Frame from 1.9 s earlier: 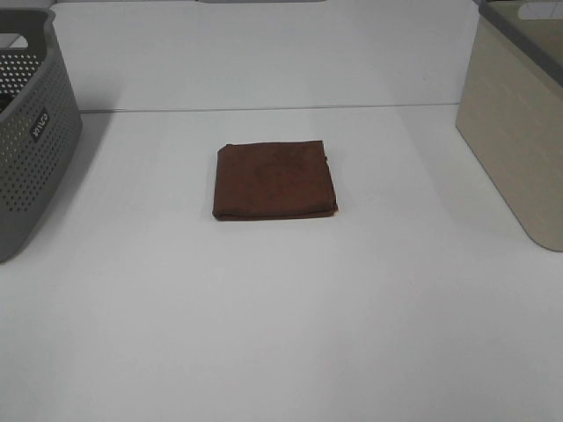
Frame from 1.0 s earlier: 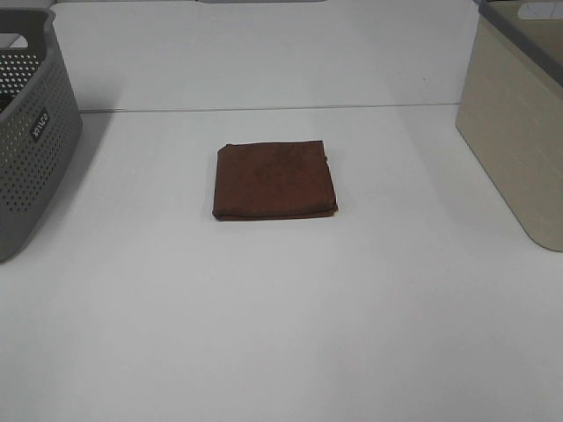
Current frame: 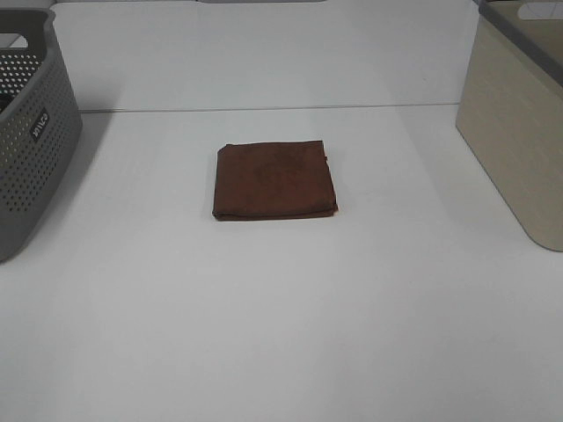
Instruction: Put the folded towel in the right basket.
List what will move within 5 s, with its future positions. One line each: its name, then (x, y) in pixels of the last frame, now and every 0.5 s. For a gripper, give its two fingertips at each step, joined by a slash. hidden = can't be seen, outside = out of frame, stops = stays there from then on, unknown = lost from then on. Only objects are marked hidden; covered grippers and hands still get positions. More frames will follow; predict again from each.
black robot gripper: outside outside outside outside outside outside outside (400, 33)/(457, 27) (360, 95)/(410, 96) (323, 140)/(366, 146) (306, 160)/(340, 164)

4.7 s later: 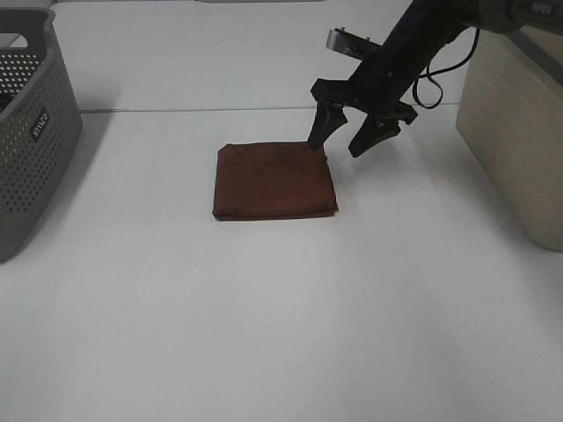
folded brown towel: (274, 180) (271, 181) (269, 182) (282, 161) (340, 67) (429, 5) hidden hidden hidden hidden hidden
black robot gripper: (313, 149)/(355, 156) (302, 165)/(333, 167) (293, 179)/(314, 176) (302, 153)/(315, 147) (325, 55)/(333, 49) outside outside outside outside outside outside

